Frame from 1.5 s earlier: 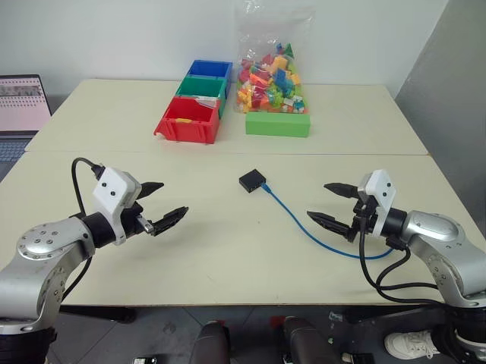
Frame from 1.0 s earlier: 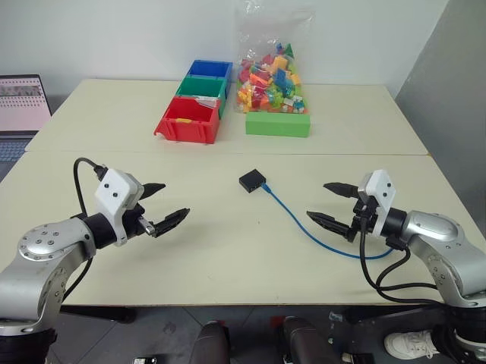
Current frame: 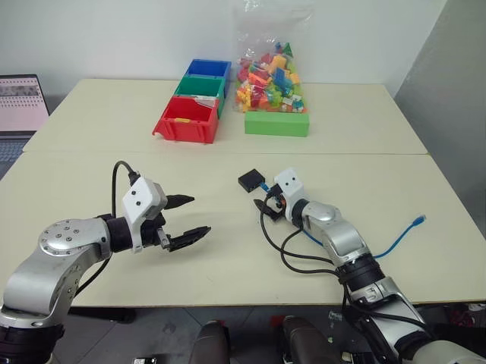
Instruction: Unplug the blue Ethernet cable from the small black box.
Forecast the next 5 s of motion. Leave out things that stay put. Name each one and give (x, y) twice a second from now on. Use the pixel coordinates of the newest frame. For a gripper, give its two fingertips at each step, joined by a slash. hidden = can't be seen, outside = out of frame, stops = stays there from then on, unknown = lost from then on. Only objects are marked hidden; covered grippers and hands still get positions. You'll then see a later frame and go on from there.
small black box: (252, 180) (248, 185) (244, 190) (230, 202) (221, 209) (215, 214) (220, 222) (225, 222) (226, 222) stops
blue Ethernet cable: (341, 246) (342, 246) (342, 246) (340, 241) (335, 236) (333, 234) (336, 240) (338, 243) (339, 241) (339, 239) (344, 240)
left gripper: (194, 199)/(211, 227) (197, 198)/(213, 224) (199, 197)/(216, 220) (208, 202)/(219, 220) (215, 208)/(221, 220) (218, 211)/(221, 219) (223, 219)/(226, 227) (228, 218)/(229, 227) (229, 218)/(231, 226) stops
right gripper: (273, 187)/(254, 199) (268, 187)/(257, 196) (263, 188)/(260, 193) (250, 193)/(249, 199) (241, 196)/(240, 203) (235, 197)/(235, 207) (244, 201)/(242, 230) (243, 204)/(238, 221) (244, 207)/(240, 222) (245, 210)/(242, 220) (247, 214)/(244, 222)

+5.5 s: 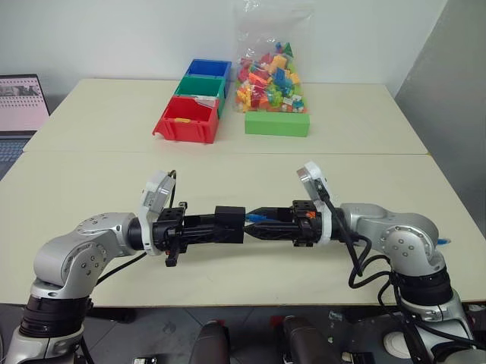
right gripper: (247, 214)/(244, 229) (248, 211)/(245, 222) (251, 212)/(248, 223) (250, 215)/(248, 222) (251, 217)/(249, 223) (254, 216)/(251, 226) (256, 214)/(252, 229) (251, 213)/(247, 228) (250, 214)/(245, 228) (251, 217)/(246, 225) (256, 218)/(252, 224)

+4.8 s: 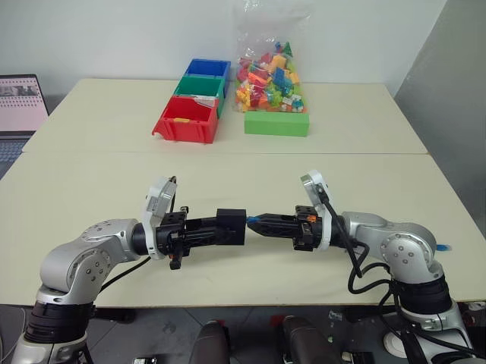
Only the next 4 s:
small black box: (231, 227) (223, 231) (217, 221) (203, 200) (184, 172) (169, 159) (167, 166) (166, 174) (165, 178)
blue Ethernet cable: (347, 243) (351, 241) (354, 234) stops
left gripper: (234, 222)/(235, 231) (226, 227)/(227, 235) (220, 218)/(222, 226) (203, 198)/(209, 205) (180, 169)/(190, 175) (161, 158)/(174, 164) (151, 170)/(169, 182) (141, 183)/(163, 199) (135, 191)/(159, 212)
right gripper: (252, 218)/(247, 224) (263, 218)/(260, 224) (293, 185)/(288, 190) (296, 169)/(287, 177) (282, 165)/(268, 180) (267, 167)/(253, 188) (279, 172)/(266, 194) (291, 177)/(279, 200) (301, 180)/(292, 205)

